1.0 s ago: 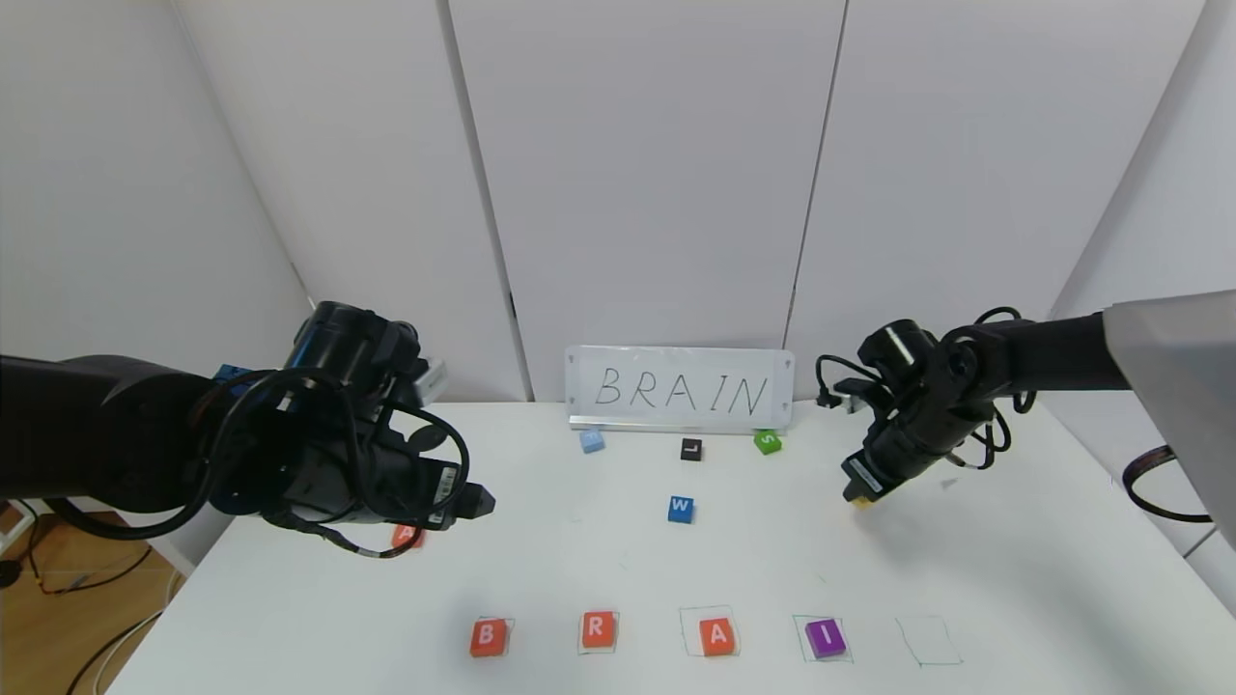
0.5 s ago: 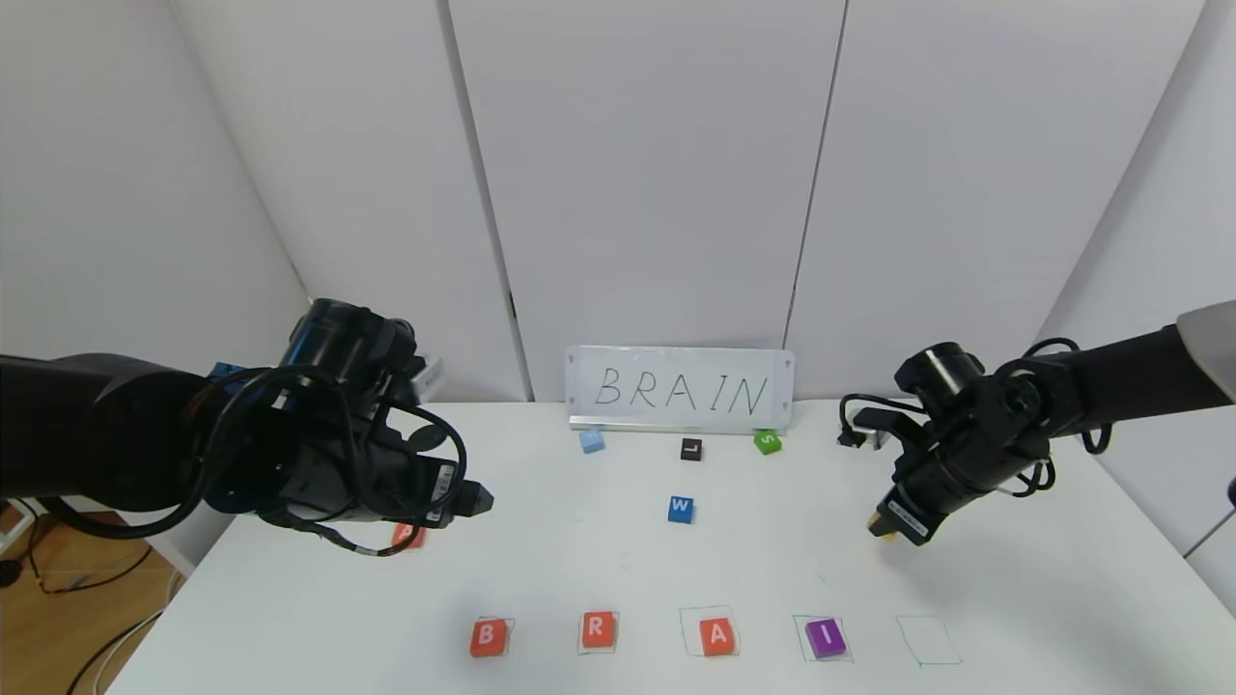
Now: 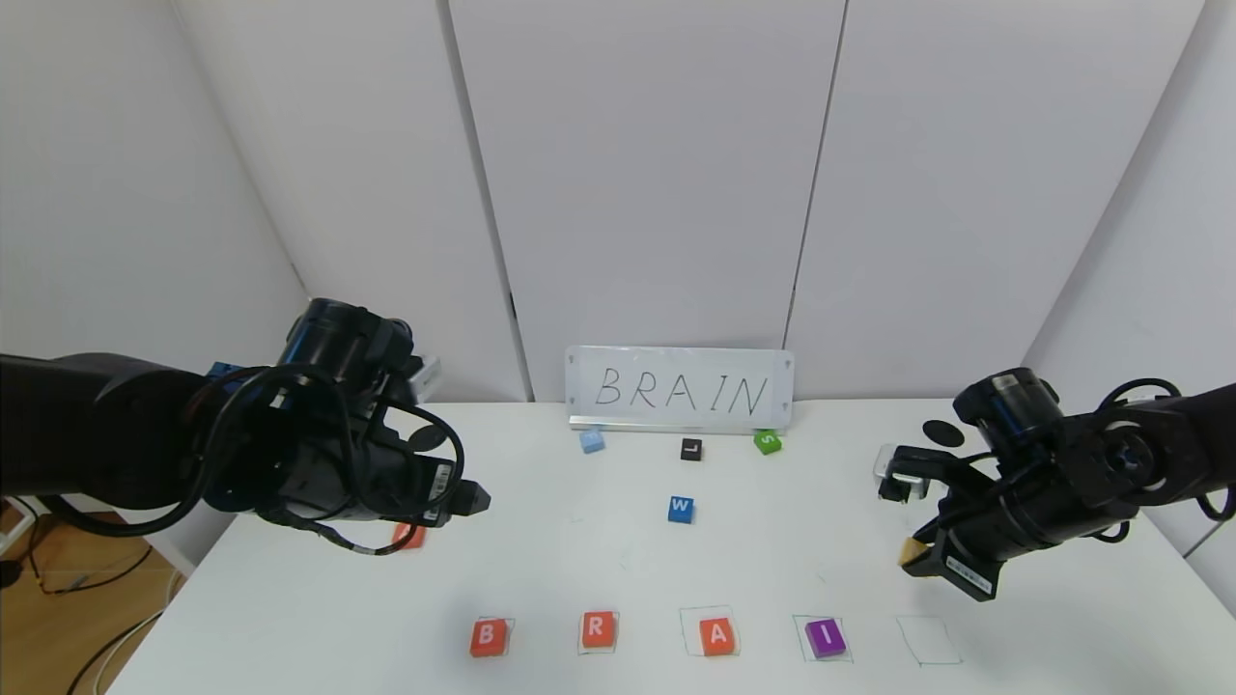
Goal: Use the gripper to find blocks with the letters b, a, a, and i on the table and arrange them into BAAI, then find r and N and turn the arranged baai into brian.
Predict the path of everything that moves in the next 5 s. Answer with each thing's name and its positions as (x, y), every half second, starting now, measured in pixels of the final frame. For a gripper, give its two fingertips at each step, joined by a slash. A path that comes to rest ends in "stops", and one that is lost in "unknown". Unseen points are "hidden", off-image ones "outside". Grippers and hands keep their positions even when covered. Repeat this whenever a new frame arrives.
yellow letter block: (915, 554) (933, 560) (936, 578) (935, 598) (935, 618) (933, 624) (932, 630) stops
robot's right gripper: (917, 575)/(923, 553) (939, 587)/(942, 563) (957, 611)/(951, 584) (953, 637)/(944, 608) (946, 647)/(935, 617) (940, 653)/(930, 624) (943, 664)/(933, 635) (942, 670)/(928, 631) (952, 688)/(924, 609) (953, 664)/(944, 576) (953, 562)/(1011, 521)

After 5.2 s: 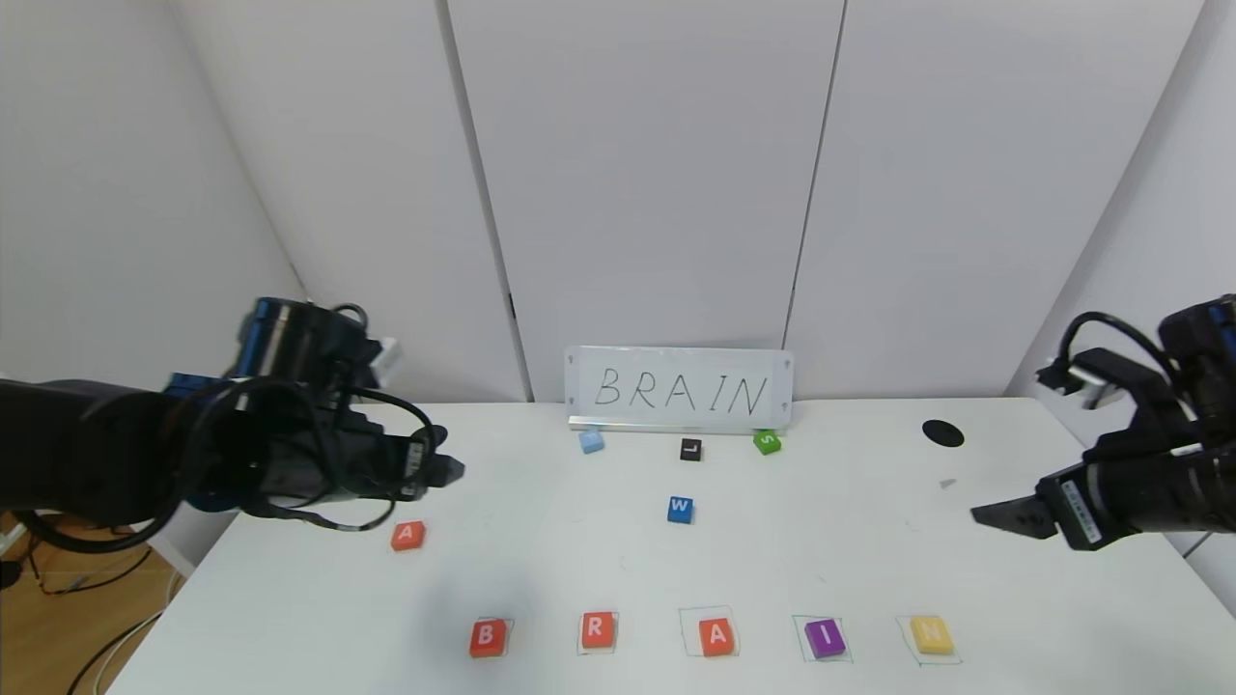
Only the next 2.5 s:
robot's left gripper: (364, 468)/(460, 475) (154, 399)/(289, 408) outside/(95, 446) outside stops
robot's right gripper: (984, 527)/(1065, 497) (1170, 445)/outside outside outside stops

